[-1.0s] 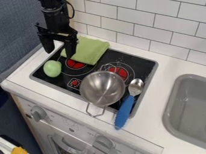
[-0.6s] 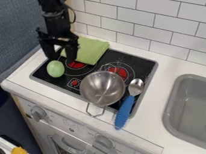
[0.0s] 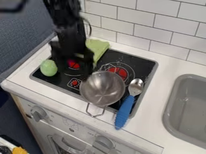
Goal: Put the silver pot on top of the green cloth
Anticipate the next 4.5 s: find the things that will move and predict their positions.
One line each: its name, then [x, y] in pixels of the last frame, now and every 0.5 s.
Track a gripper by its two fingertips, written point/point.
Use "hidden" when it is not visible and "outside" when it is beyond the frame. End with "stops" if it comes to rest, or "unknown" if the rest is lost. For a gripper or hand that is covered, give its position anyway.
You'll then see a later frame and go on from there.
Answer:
silver pot: [102, 89] [101, 87] [98, 76] [94, 65] [91, 56] [88, 52] [84, 48] [81, 44] [79, 44] [79, 44]
black robot gripper: [61, 73]/[86, 79] [68, 89]/[88, 97] [69, 77]/[83, 82] [71, 65]/[78, 67] [71, 57]/[74, 57] [69, 53]/[72, 54] [67, 50]/[70, 51] [64, 47]/[69, 48] [57, 43]/[72, 46] [53, 55]/[71, 59]

